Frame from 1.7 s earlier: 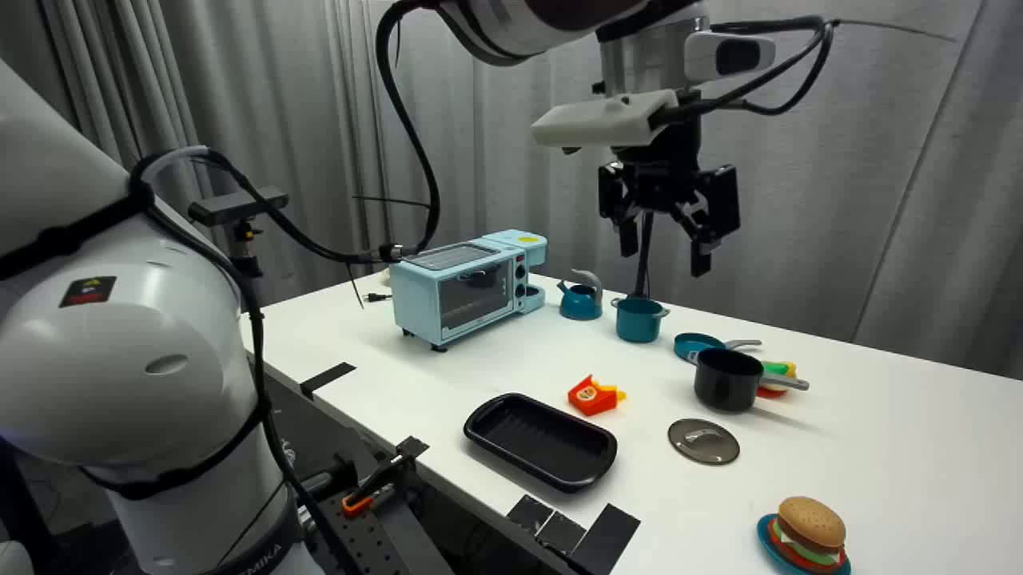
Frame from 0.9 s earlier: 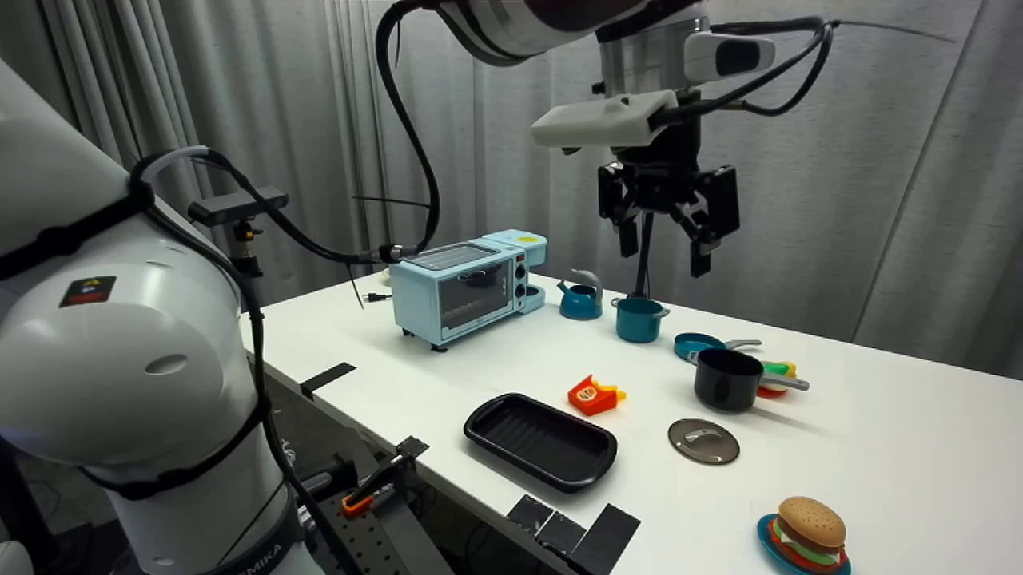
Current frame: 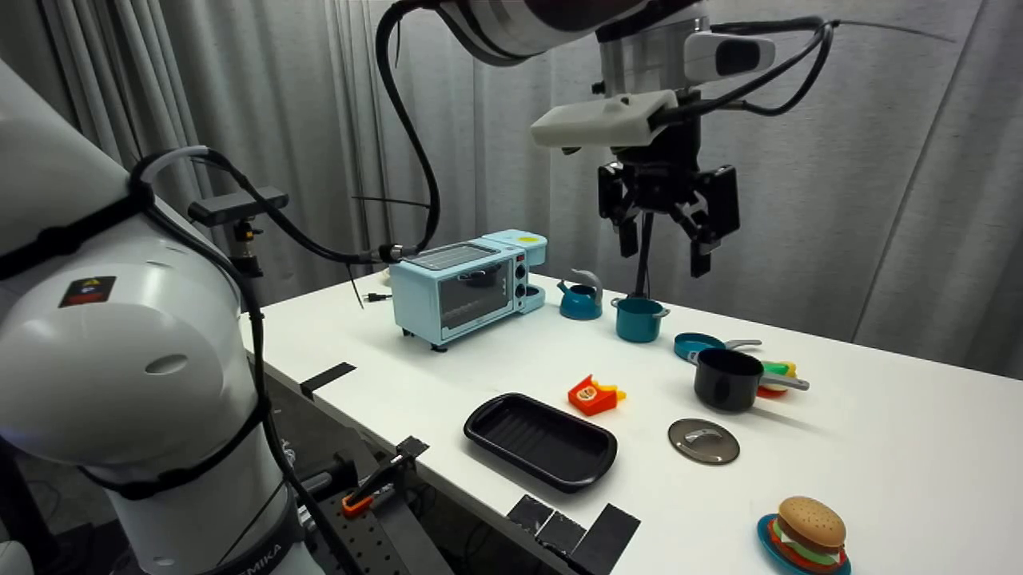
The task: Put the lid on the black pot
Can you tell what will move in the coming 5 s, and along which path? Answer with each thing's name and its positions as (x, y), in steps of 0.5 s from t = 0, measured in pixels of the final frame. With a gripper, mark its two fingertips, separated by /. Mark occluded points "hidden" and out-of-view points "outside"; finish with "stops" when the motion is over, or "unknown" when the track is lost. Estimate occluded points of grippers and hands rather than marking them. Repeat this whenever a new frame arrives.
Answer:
gripper: (700, 273)/(634, 257) (685, 280)/(624, 264) (680, 297)/(625, 282) (709, 321)/(656, 303) (721, 362)/(671, 340) (736, 403)/(686, 378) (732, 422)/(684, 397) (732, 423)/(684, 398) (727, 427)/(683, 400) (711, 440)/(672, 411) (726, 433)/(687, 406)

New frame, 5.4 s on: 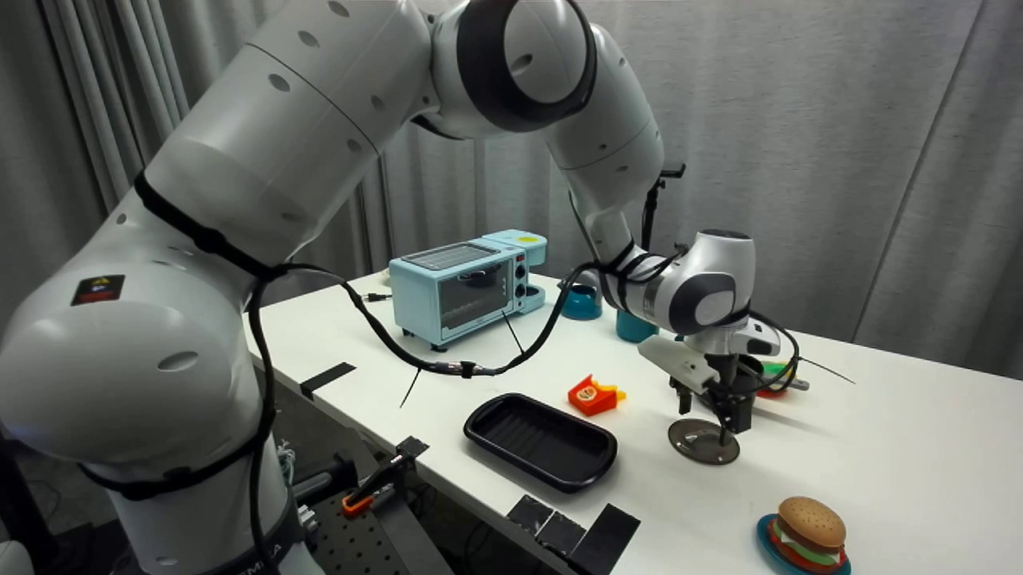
glass pot lid: (703, 441) (703, 438) (702, 436) (697, 422) (699, 382) (702, 361) (705, 358) (710, 355) (726, 348) stops
gripper: (723, 443)/(685, 415) (715, 439)/(696, 423) (711, 433)/(704, 428) (705, 420)/(699, 415) (707, 379)/(701, 374) (711, 357)/(705, 353) (714, 357)/(709, 353) (715, 353)/(710, 349) (738, 344)/(733, 340) stops

